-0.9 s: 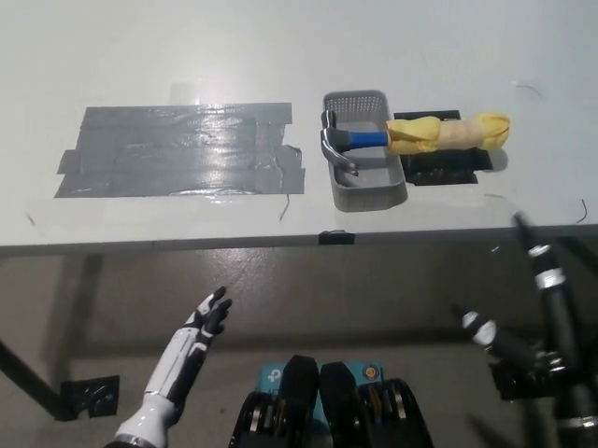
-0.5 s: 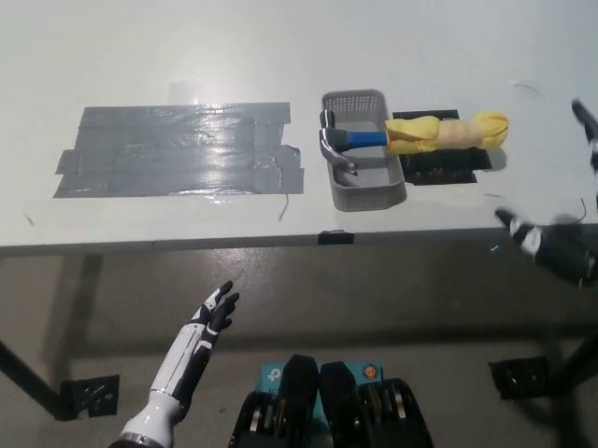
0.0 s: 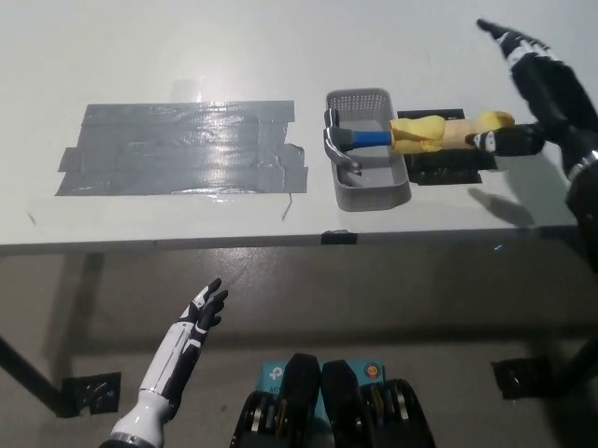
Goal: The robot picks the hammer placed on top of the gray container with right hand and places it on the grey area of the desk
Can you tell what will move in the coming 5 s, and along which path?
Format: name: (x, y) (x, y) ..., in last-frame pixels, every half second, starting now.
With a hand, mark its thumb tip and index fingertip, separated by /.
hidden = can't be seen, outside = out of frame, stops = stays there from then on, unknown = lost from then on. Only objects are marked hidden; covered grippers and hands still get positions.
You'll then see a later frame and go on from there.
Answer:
hammer with yellow-wrapped handle: (417, 137) (417, 137) (417, 137) (417, 137) (417, 137) (419, 136) (424, 130) (412, 105) (325, 84) (238, 100) (212, 137)
left robot hand: (225, 293)/(220, 280) (225, 293)/(220, 280) (224, 293)/(218, 279) (223, 292)/(217, 279) (223, 290)/(218, 277) (222, 287)/(216, 274) (221, 287)/(215, 273) (223, 287)/(217, 274) (224, 285)/(218, 273) (228, 285)/(223, 272) (239, 283)/(234, 270)
right robot hand: (467, 140)/(478, 22) (444, 168)/(434, 70) (439, 172)/(428, 82) (433, 173)/(423, 90) (424, 175)/(413, 92) (426, 166)/(421, 104) (433, 147)/(434, 107) (425, 111)/(413, 79) (340, 86)/(326, 58) (258, 101)/(246, 72) (233, 141)/(223, 111)

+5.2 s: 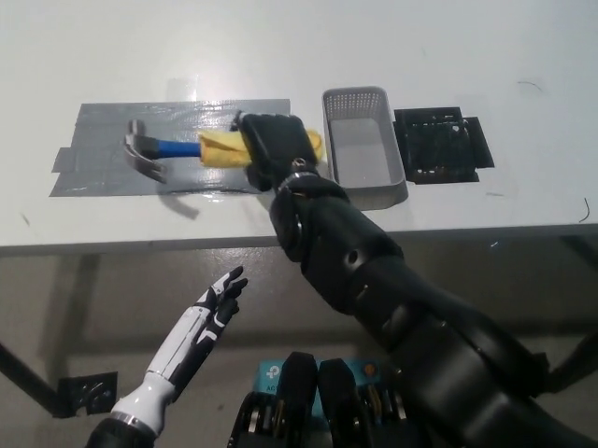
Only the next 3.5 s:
hammer with yellow-wrapped handle: (224, 149) (246, 177) (245, 185) stops
left robot hand: (246, 281)/(241, 268) (251, 276)/(247, 263) (252, 279)/(249, 266) (252, 278)/(249, 265) (251, 271)/(248, 257) (244, 278)/(241, 264) (227, 299)/(222, 286) (215, 312)/(209, 299)
right robot hand: (244, 157)/(234, 126) (247, 187)/(241, 111) (201, 142)/(217, 67) (163, 24)/(210, 0) outside (437, 227)/(500, 117) (428, 340)/(487, 240) (403, 368)/(453, 276)

